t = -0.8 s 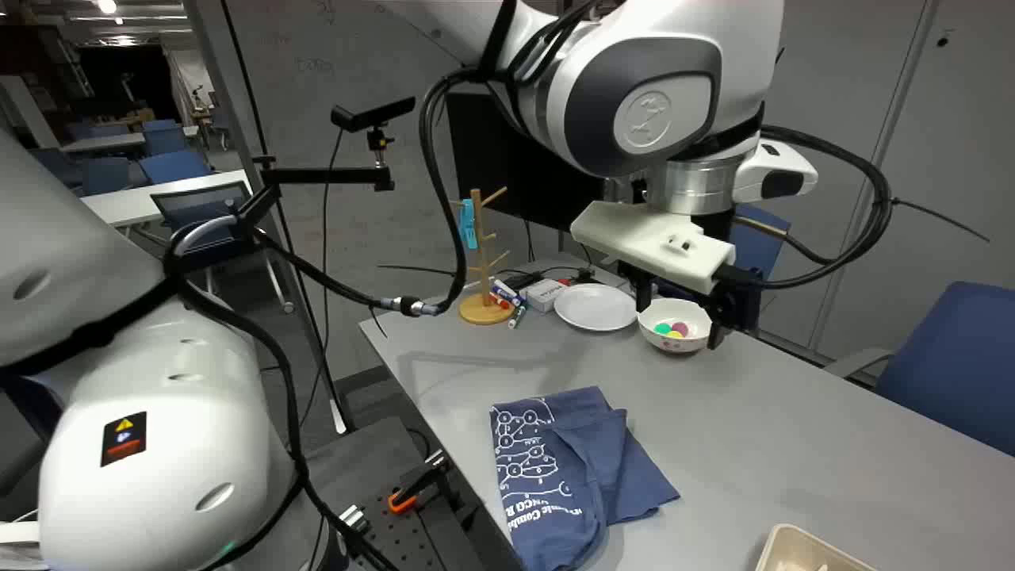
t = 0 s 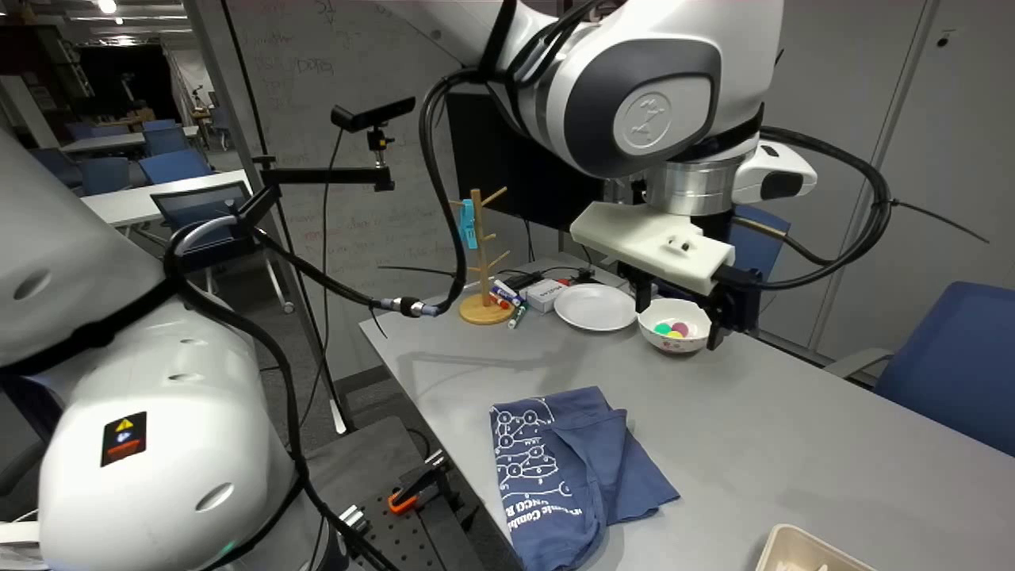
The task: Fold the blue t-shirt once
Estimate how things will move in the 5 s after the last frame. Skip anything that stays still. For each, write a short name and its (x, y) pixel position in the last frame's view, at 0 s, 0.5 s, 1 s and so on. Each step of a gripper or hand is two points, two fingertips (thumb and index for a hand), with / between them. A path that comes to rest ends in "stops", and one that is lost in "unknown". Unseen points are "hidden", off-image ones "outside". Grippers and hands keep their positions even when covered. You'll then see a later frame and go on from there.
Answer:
blue t-shirt: (571, 473) (571, 473) (571, 473) (571, 473) (571, 473) (571, 473) (571, 473) (571, 473) (569, 470) (566, 460) (560, 443)
human hand: outside outside outside outside outside outside (53, 268)/(44, 287) (51, 273)/(40, 290) (48, 271)/(29, 292) (30, 256)/(16, 272) (8, 224)/(3, 233)
gripper: (714, 344)/(647, 312) (703, 350)/(638, 318) (649, 384)/(599, 352) (598, 388)/(561, 357) (595, 388)/(558, 357) (573, 406)/(541, 376) (558, 409)/(530, 383) (550, 412)/(525, 389) (549, 413)/(528, 395) (541, 406)/(536, 401) (534, 386)/(534, 386)

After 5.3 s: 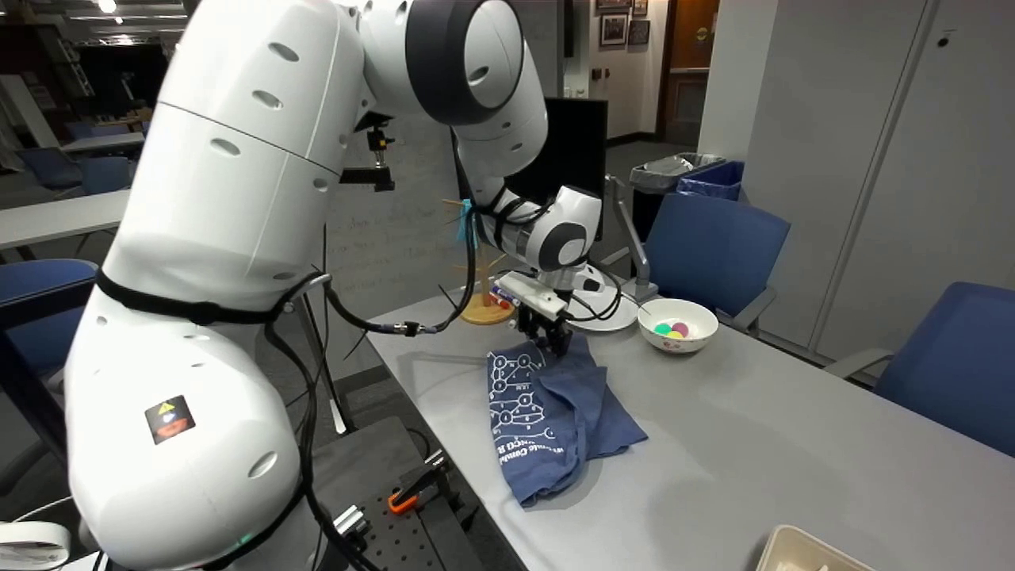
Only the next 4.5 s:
blue t-shirt: (555, 414) (558, 405) (562, 419) (568, 440) (571, 452) stops
gripper: (536, 354)/(536, 354) (550, 338)/(550, 338) (555, 375)/(555, 375) (570, 441)/(556, 430) (585, 444)/(549, 416) (586, 389)/(546, 362) (580, 322)/(537, 299) (567, 279)/(521, 260) stops

